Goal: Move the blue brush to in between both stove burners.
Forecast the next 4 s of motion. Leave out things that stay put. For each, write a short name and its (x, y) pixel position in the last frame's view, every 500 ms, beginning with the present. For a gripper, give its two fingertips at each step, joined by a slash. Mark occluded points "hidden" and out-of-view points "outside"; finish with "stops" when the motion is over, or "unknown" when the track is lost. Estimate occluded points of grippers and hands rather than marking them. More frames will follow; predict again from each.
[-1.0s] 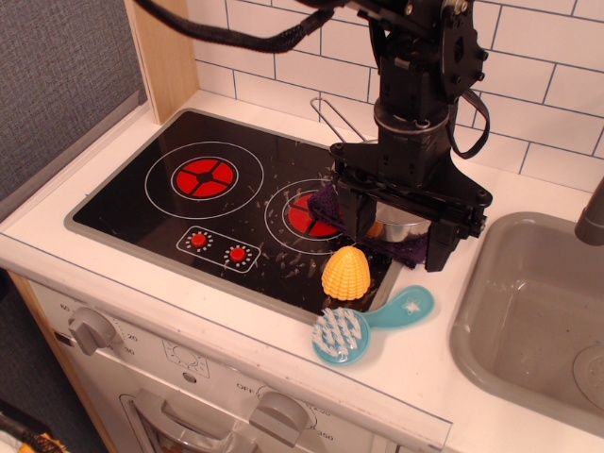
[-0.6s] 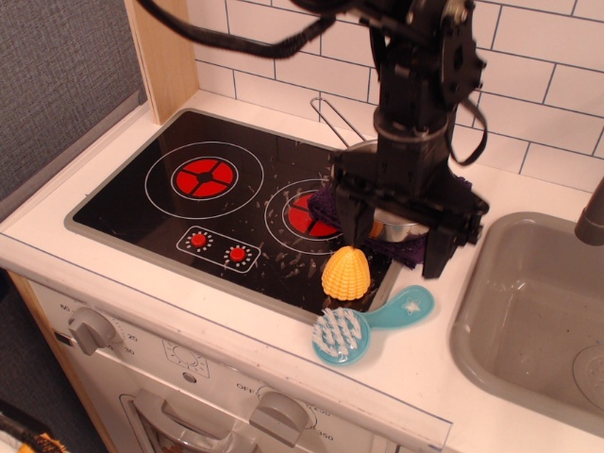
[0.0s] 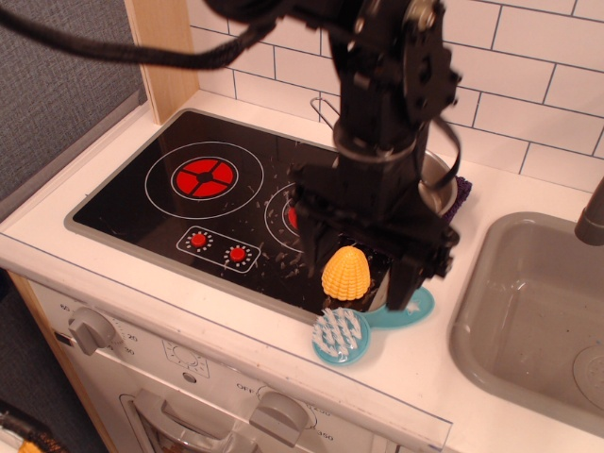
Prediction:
blue brush with white bristles: (368, 326) (368, 325) (377, 327) (392, 316) (380, 214) (273, 147) (249, 143) (260, 159) (270, 175)
black robot gripper: (314, 277)/(395, 310) (311, 327)/(386, 365) (317, 354)/(383, 388) (332, 347)/(382, 372) (316, 253)/(374, 271) (230, 190)/(283, 193) (214, 176)/(260, 178) (229, 154)/(286, 158) (244, 132)/(312, 138)

